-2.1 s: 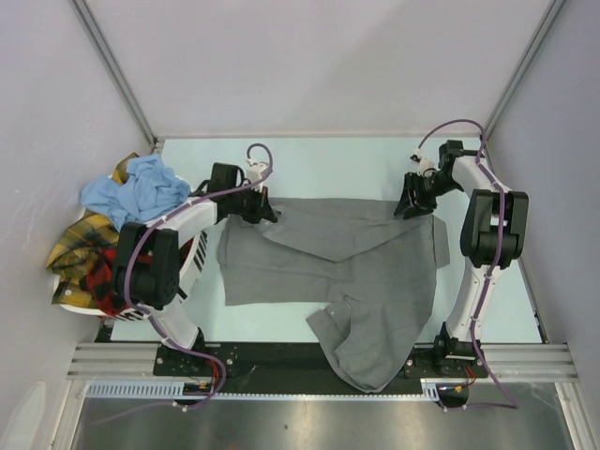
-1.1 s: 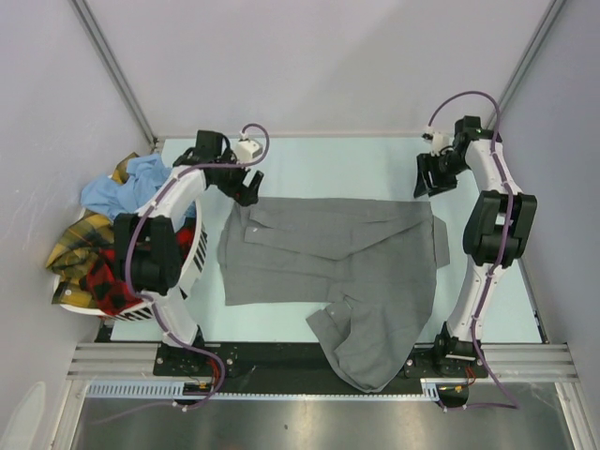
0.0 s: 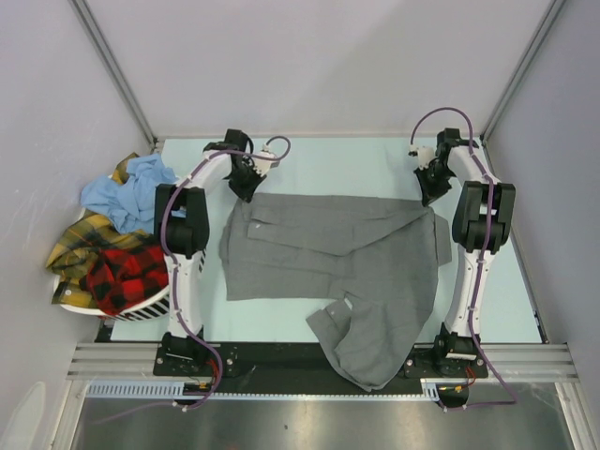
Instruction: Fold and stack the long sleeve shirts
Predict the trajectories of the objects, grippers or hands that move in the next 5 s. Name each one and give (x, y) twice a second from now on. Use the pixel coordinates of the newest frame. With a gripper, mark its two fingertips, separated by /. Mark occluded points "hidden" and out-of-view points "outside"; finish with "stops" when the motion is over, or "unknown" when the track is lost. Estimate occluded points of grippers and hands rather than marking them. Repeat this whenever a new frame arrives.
grey long sleeve shirt: (345, 266) (356, 240) (356, 240) (356, 240) (356, 240) (357, 241) (358, 243) (360, 237) (361, 230) stops
robot's left gripper: (250, 201)/(250, 201) (253, 175)/(261, 182) (243, 196)/(257, 217) (251, 259)/(257, 278) (251, 268)/(254, 286) (252, 270)/(254, 281) (250, 278)/(250, 278) (251, 254)/(251, 254) (253, 227)/(253, 227) (252, 221)/(254, 227) (246, 199)/(261, 227)
robot's right gripper: (425, 205)/(425, 205) (424, 174)/(439, 168) (448, 222)/(469, 207) (418, 290)/(425, 274) (428, 297)/(432, 280) (432, 289)/(432, 289) (436, 289)/(436, 289) (439, 262)/(439, 262) (434, 229)/(434, 229) (428, 231)/(435, 221) (430, 252)/(443, 236)

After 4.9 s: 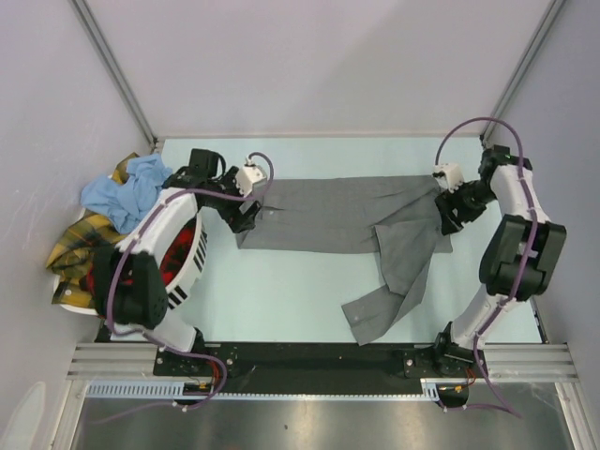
grey long sleeve shirt: (359, 229) (359, 229) (359, 229) (355, 223) (353, 222) stops
robot's left gripper: (241, 203)/(255, 226) (250, 204)/(267, 231) (223, 200)/(249, 223) (242, 212)/(260, 239) (301, 237)/(297, 272) (338, 243)/(333, 270) (344, 268)/(338, 283) (350, 273)/(350, 273) (356, 203)/(356, 203) (345, 206)/(345, 206) (344, 218)/(344, 218)
robot's right gripper: (442, 233)/(455, 221) (385, 288)/(386, 266) (373, 321)/(367, 302) (357, 281)/(357, 281) (352, 266)/(352, 266) (355, 270)/(355, 270) (351, 268)/(351, 268) (356, 274)/(350, 253) (401, 201)/(412, 178) (370, 208)/(380, 186) (364, 216)/(369, 190)

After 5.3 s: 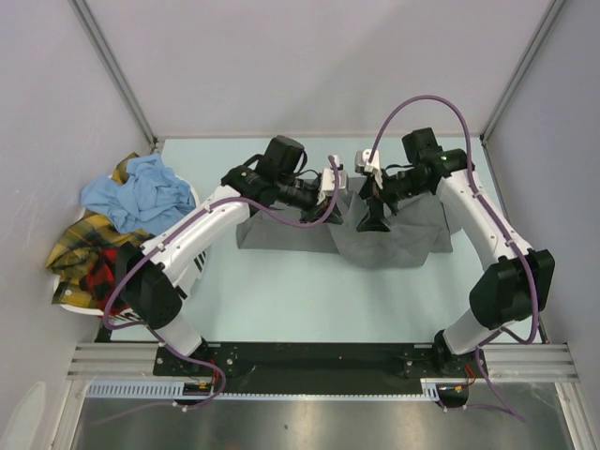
grey long sleeve shirt: (352, 217) (355, 213) (359, 206) (354, 209) (349, 211) (353, 208) (359, 204) (358, 204) (353, 208) (347, 213) (347, 214)
robot's left gripper: (343, 222)/(343, 222) (335, 203)/(337, 229) (289, 163)/(310, 195) (250, 171)/(279, 189) (231, 187)/(260, 194) (247, 182)/(272, 190) (269, 181)/(286, 195) (268, 183)/(285, 199) (252, 184)/(272, 196) (242, 200)/(264, 209) (238, 207)/(259, 216)
robot's right gripper: (356, 229)/(356, 201) (360, 210)/(360, 210) (378, 119)/(378, 119) (370, 124)/(370, 124) (336, 158)/(336, 158) (338, 148)/(338, 148) (386, 122)/(386, 122) (386, 107)/(386, 107) (352, 136)/(352, 136) (322, 177)/(322, 177) (310, 182)/(310, 182)

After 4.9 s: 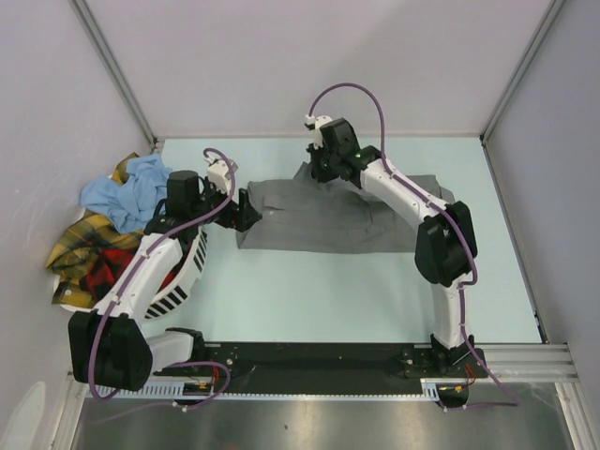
grey long sleeve shirt: (347, 214) (348, 214) (348, 215) (348, 215) (348, 215) (348, 215) (348, 215) (348, 215) (348, 215) (346, 216) (335, 235)
robot's left gripper: (238, 206)/(260, 215) (238, 207)/(260, 215) (264, 203)/(281, 215) (272, 217)/(287, 225) (280, 227)/(291, 230) (282, 222)/(282, 222) (262, 223)/(274, 228) (264, 243)/(268, 257) (264, 245)/(264, 249) (274, 265)/(274, 265) (314, 295)/(314, 306)
robot's right gripper: (313, 176)/(313, 176) (297, 202)/(317, 194) (392, 195)/(403, 193) (403, 217)/(408, 217) (408, 218)/(413, 218) (412, 222)/(418, 222) (415, 224)/(421, 224) (431, 240)/(436, 240) (433, 241)/(437, 241) (430, 214)/(434, 213) (407, 177)/(415, 175)

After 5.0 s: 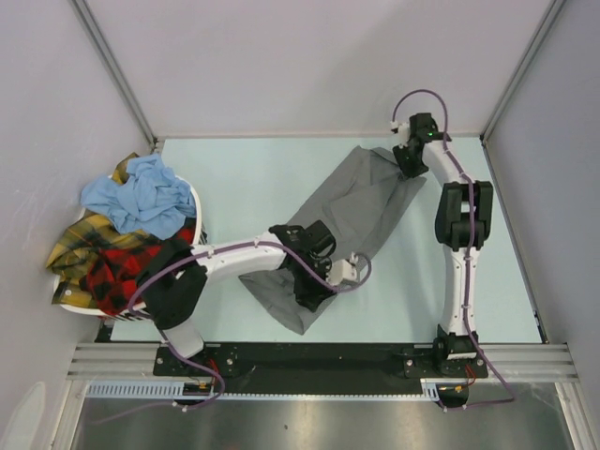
grey long sleeve shirt: (336, 235) (333, 235) (333, 235) (332, 235) (340, 237) (340, 237) (340, 237) (340, 237) (340, 236) (339, 224) (339, 205)
robot's left gripper: (315, 300)/(315, 310) (266, 235)/(273, 241) (260, 255)/(265, 257) (278, 280)/(278, 280) (295, 293)/(302, 295) (282, 219)/(295, 251) (295, 294)/(284, 323) (305, 304)/(292, 325) (303, 316)/(303, 316) (304, 302)/(304, 302) (313, 214)/(313, 214)
robot's right gripper: (405, 179)/(412, 176) (412, 203)/(420, 206) (402, 209)/(403, 210) (384, 185)/(384, 185) (374, 172)/(385, 175) (389, 150)/(412, 139) (389, 307)/(384, 281) (387, 323)/(378, 306) (375, 307)/(375, 307) (375, 291)/(375, 291) (369, 210)/(369, 210)

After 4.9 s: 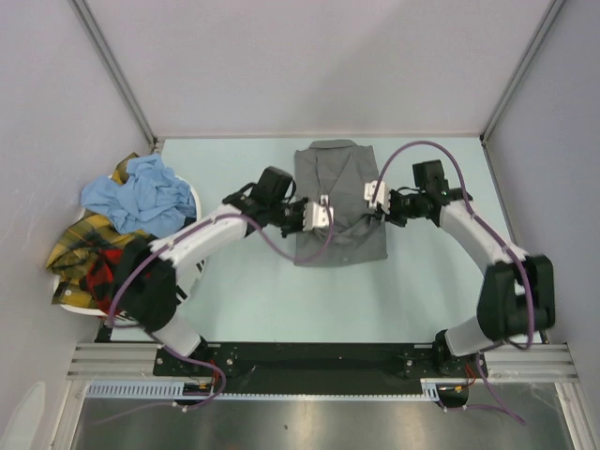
robot's left gripper: (312, 228)/(312, 228) (308, 218)/(308, 218) (310, 204)/(310, 204) (290, 193)/(300, 203) (316, 218)/(324, 222) (325, 234)/(334, 233) (303, 214)/(313, 212) (291, 227)/(302, 227) (306, 252)/(309, 252) (296, 260)/(301, 260) (296, 221)/(306, 223)
robot's right gripper: (373, 217)/(373, 217) (370, 209)/(370, 209) (375, 194)/(375, 194) (376, 192)/(385, 180) (369, 205)/(371, 203) (353, 208)/(355, 209) (352, 190)/(357, 194) (388, 192)/(397, 198) (382, 229)/(387, 231) (384, 252)/(392, 256) (379, 207)/(388, 210)

